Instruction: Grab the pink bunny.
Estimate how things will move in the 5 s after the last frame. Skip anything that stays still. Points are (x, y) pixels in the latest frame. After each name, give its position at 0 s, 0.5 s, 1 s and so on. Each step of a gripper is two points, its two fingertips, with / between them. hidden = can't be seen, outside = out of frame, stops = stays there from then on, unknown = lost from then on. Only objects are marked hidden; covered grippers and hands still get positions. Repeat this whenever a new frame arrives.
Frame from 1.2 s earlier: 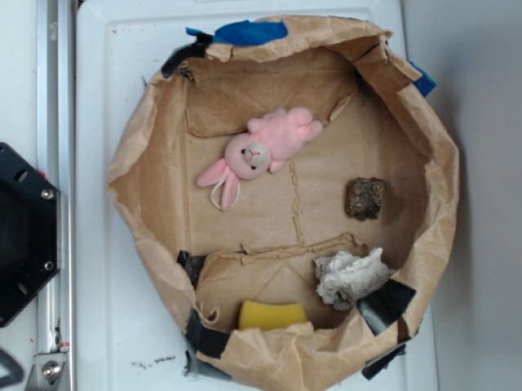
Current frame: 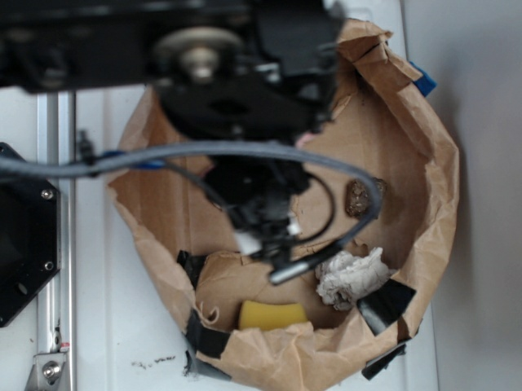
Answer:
pink plush bunny: (263, 150) (263, 150) (263, 150) (256, 155) (246, 164) (240, 171) hidden (243, 174) (247, 172) (263, 148) (263, 153)
robot's right gripper: (221, 128)/(260, 224) (236, 129)/(282, 219) (289, 111)/(331, 180) (303, 102)/(340, 162) (274, 135)/(309, 202) (234, 151)/(267, 219) (232, 149)/(264, 214) (237, 147)/(265, 208) (245, 154)/(265, 198) (270, 129)/(287, 176) (251, 136)/(258, 198)

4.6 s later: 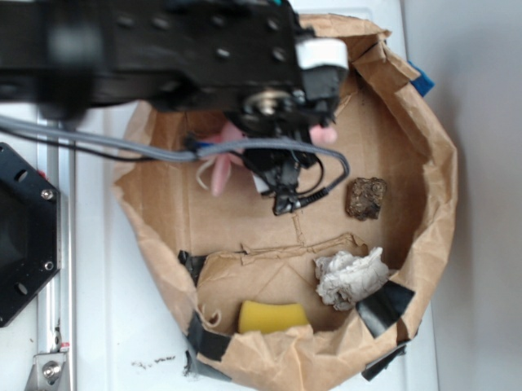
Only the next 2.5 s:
pink plush bunny: (268, 140) (261, 156) (255, 173) (252, 177) (265, 167) (277, 165)
robot's right gripper: (265, 119)/(281, 169) (250, 151)/(255, 215) (262, 150)/(266, 217) (257, 149)/(261, 216) (279, 135)/(284, 203) (284, 133)/(289, 202)

